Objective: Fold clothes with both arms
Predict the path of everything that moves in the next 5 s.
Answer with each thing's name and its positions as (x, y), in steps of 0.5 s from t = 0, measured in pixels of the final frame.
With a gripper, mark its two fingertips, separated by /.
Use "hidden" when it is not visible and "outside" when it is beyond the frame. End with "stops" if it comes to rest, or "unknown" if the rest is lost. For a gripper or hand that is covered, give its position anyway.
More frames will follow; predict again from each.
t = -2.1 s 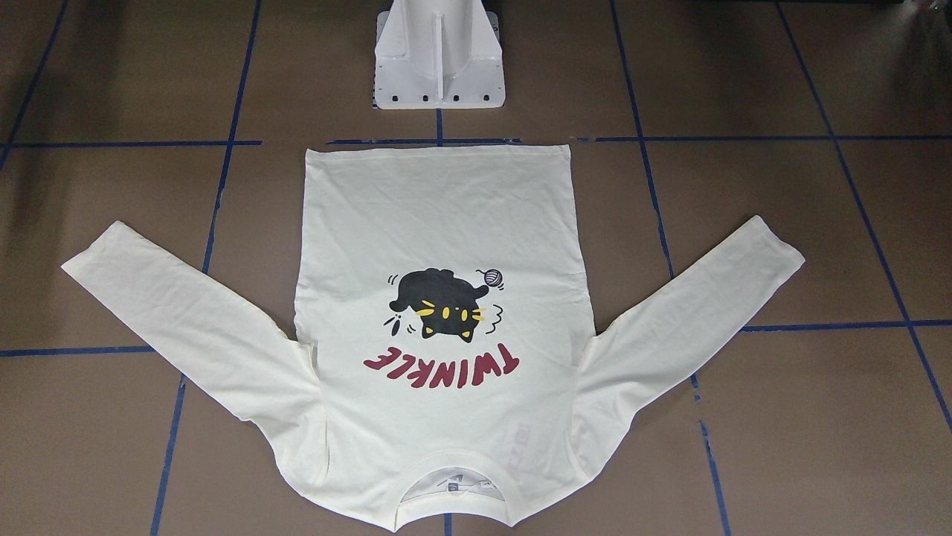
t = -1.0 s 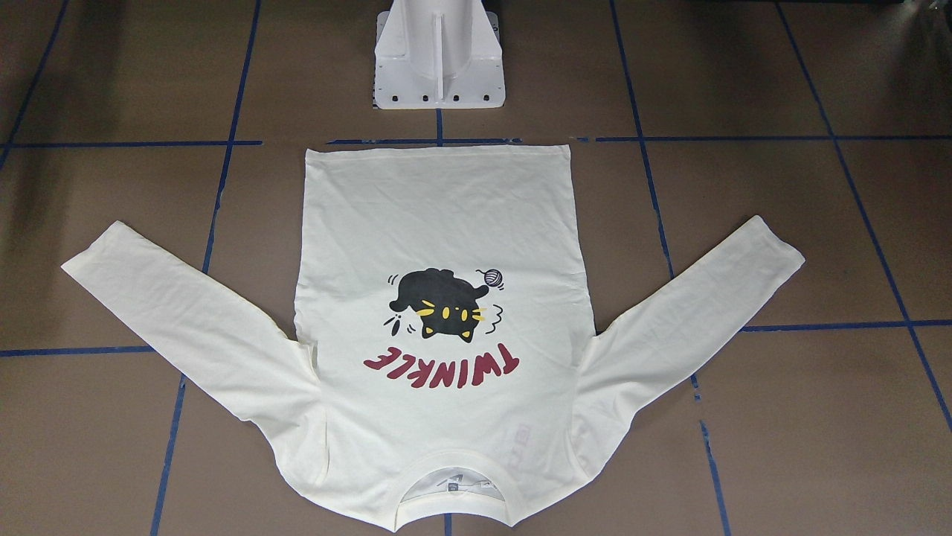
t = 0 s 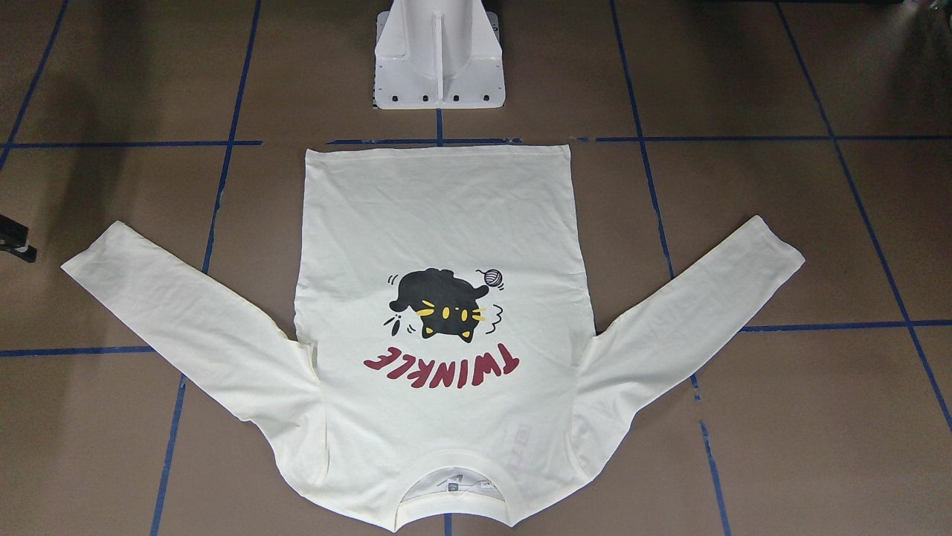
cream long-sleeve shirt: (440, 333) (440, 333) (440, 333) (440, 333) (441, 333) (445, 334) (455, 336) (466, 337) (474, 337) stops
robot's left gripper: outside outside outside outside outside outside outside outside outside outside (950, 228)/(896, 218)
robot's right gripper: (29, 258)/outside (80, 254)/(29, 262) (89, 259)/(43, 265) (82, 264)/(63, 265) (84, 268)/(80, 269) (89, 264)/(89, 264) (171, 259)/(171, 259) (374, 265)/(374, 265) (572, 288)/(572, 288) (603, 283)/(597, 284) (610, 299)/(562, 299)

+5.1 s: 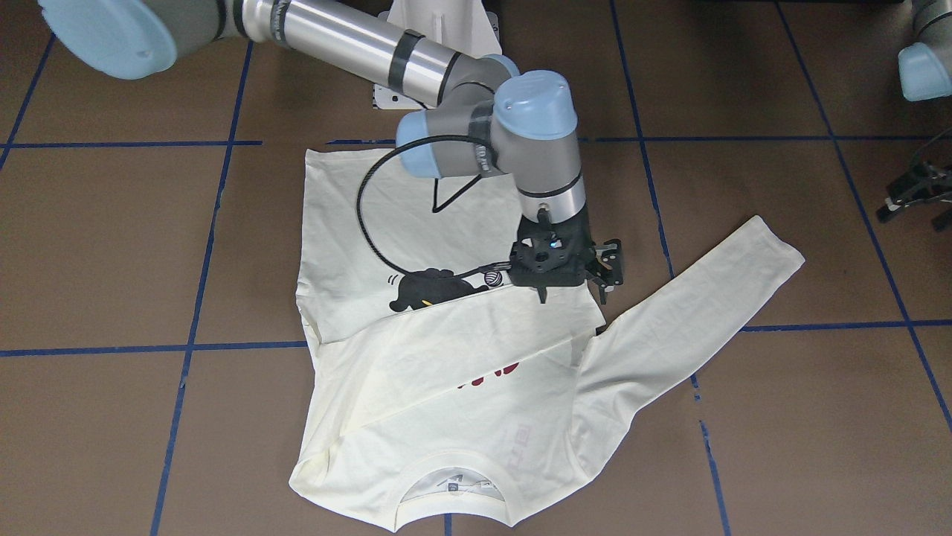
cream long-sleeve shirt: (478, 337) (478, 337) (478, 337) (478, 337) (477, 337) (474, 337) (471, 338) (462, 339) (451, 338) stops
robot's left gripper: (932, 231)/(880, 222) (845, 246)/(803, 245) (836, 261)/(796, 263) (819, 264)/(783, 264) (810, 263)/(783, 263) (792, 263)/(791, 263) (755, 261)/(754, 261) (607, 281)/(606, 281) (377, 318)/(376, 318) (318, 316)/(317, 316) (303, 317)/(296, 318)
robot's right gripper: (602, 302)/(548, 301) (447, 317)/(389, 311) (374, 312)/(317, 308) (365, 315)/(309, 310) (364, 314)/(308, 309) (360, 313)/(305, 308) (303, 312)/(248, 307) (177, 299)/(121, 296) (105, 294)/(44, 294) (91, 276)/(29, 278) (90, 273)/(28, 275)

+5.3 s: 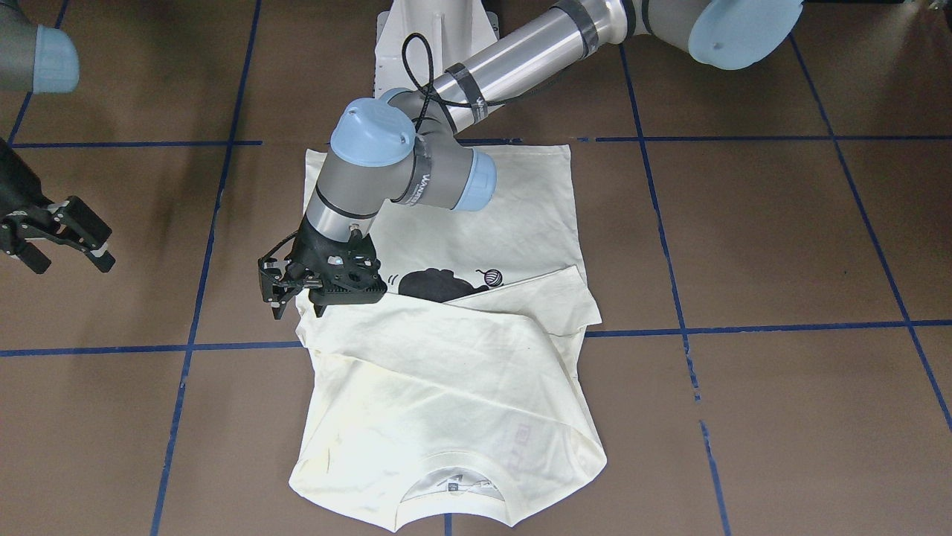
robot's left gripper: (310, 315)/(280, 316) (438, 294)/(406, 294) (530, 272)/(500, 269) (540, 271)/(510, 269) (539, 271)/(509, 269) (539, 271)/(509, 269) (561, 249)/(532, 252) (576, 185)/(551, 192) (580, 156)/(558, 166) (579, 146)/(561, 155) (571, 148)/(567, 150)
robot's right gripper: (108, 269)/(47, 271) (237, 232)/(189, 230) (326, 174)/(287, 169) (339, 153)/(306, 146) (328, 156)/(301, 149) (312, 157)/(310, 156) (315, 150)/(315, 150) stops

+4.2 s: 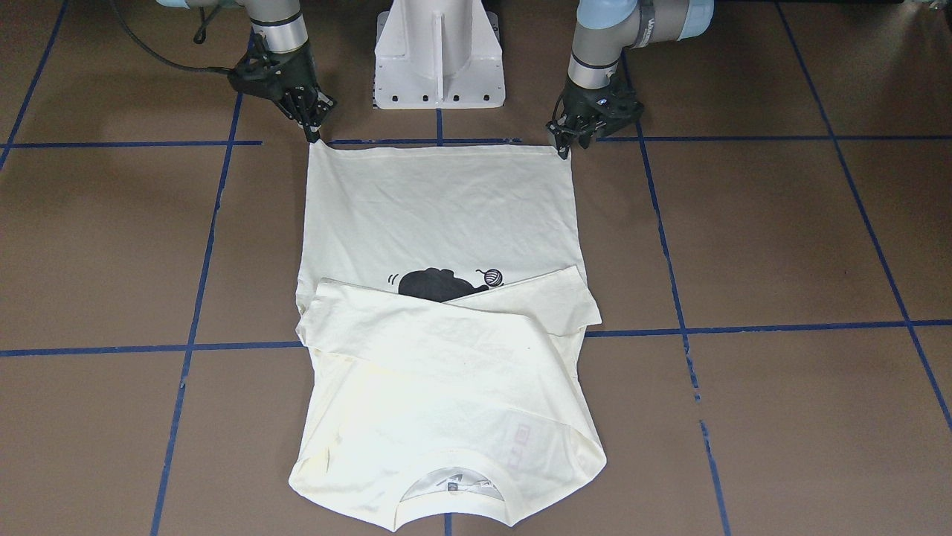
cream long-sleeve shirt: (446, 337) (446, 337) (446, 337) (446, 337) (446, 337) (446, 337) (446, 337) (445, 332) (440, 300) (442, 313) (445, 337)
robot's left gripper: (582, 149)/(562, 159) (576, 145)/(561, 152) (570, 150)/(570, 150) (569, 149)/(567, 150) (577, 145)/(559, 153) (574, 145)/(560, 152) (566, 146)/(563, 148) (561, 139)/(561, 139) (560, 98)/(560, 98) (550, 120)/(550, 120) (590, 245)/(590, 245)
robot's right gripper: (316, 143)/(316, 143) (316, 143)/(315, 143) (311, 144)/(311, 144) (310, 145)/(310, 145) (311, 144)/(311, 144) (311, 145)/(310, 145) (309, 145)/(309, 145) (309, 145)/(309, 145) (294, 118)/(294, 118) (308, 127)/(307, 127) (301, 249)/(301, 249)

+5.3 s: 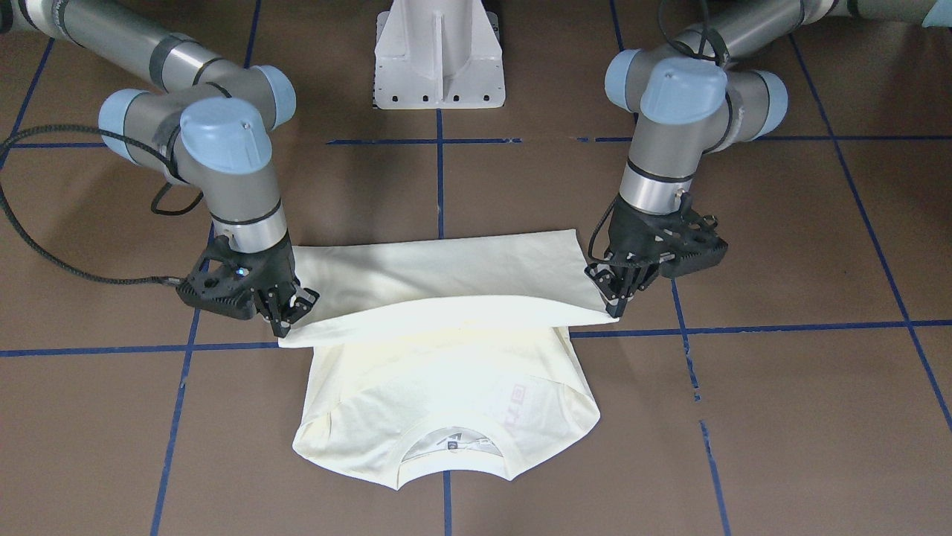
cream long-sleeve shirt: (448, 354) (449, 361) (451, 368) (451, 368) (451, 368) (451, 368) (451, 368) (451, 368) (450, 367) (433, 344) (365, 256)
robot's left gripper: (613, 315)/(612, 316) (625, 376)/(624, 376) (635, 392)/(635, 392) (638, 394)/(637, 394) (648, 388)/(625, 395) (648, 385)/(624, 392) stops
robot's right gripper: (285, 332)/(284, 332) (282, 400)/(281, 400) (283, 423)/(283, 423) (295, 421)/(293, 420) (294, 393)/(284, 390) (268, 319)/(247, 312) (298, 291)/(275, 283) (305, 288)/(284, 280) (303, 284)/(298, 283) (297, 250)/(297, 250) (290, 105)/(289, 105)

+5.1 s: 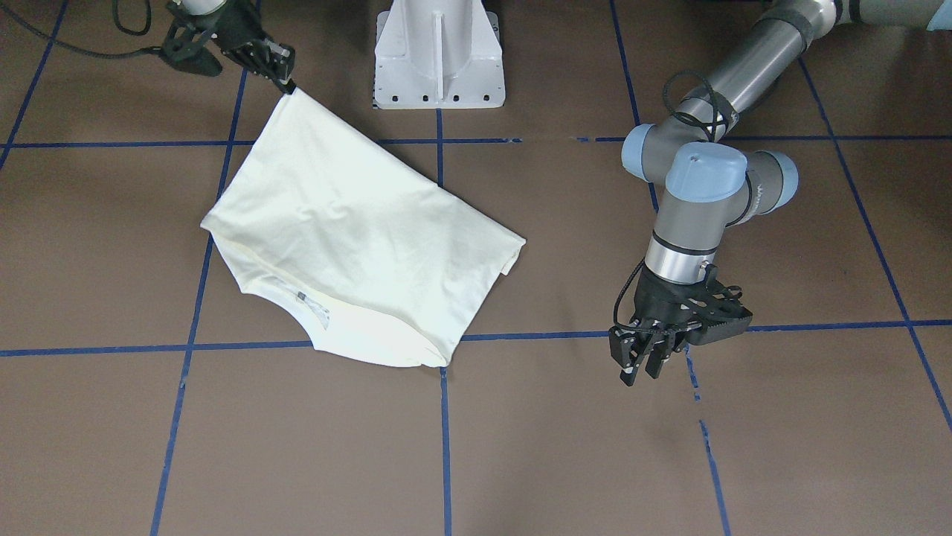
cream long-sleeve shirt: (355, 244) (354, 235) (353, 226) (353, 226) (353, 226) (353, 226) (353, 226) (385, 260) (418, 295) (435, 313) (437, 313)
robot's left gripper: (649, 378)/(626, 385) (598, 335)/(574, 338) (519, 246)/(498, 249) (502, 214)/(483, 220) (504, 215)/(486, 221) (506, 221)/(490, 228) (501, 228)/(496, 230) (528, 266)/(526, 266) (540, 373)/(538, 374) (549, 396)/(528, 403) (559, 335)/(536, 340)
robot's right gripper: (294, 90)/(293, 90) (317, 60)/(296, 56) (292, 140)/(255, 129) (271, 223)/(229, 210) (273, 235)/(231, 222) (274, 236)/(231, 223) (275, 236)/(232, 223) (276, 236)/(233, 223) (288, 241)/(245, 229) (334, 243)/(289, 233) (383, 212)/(344, 204)

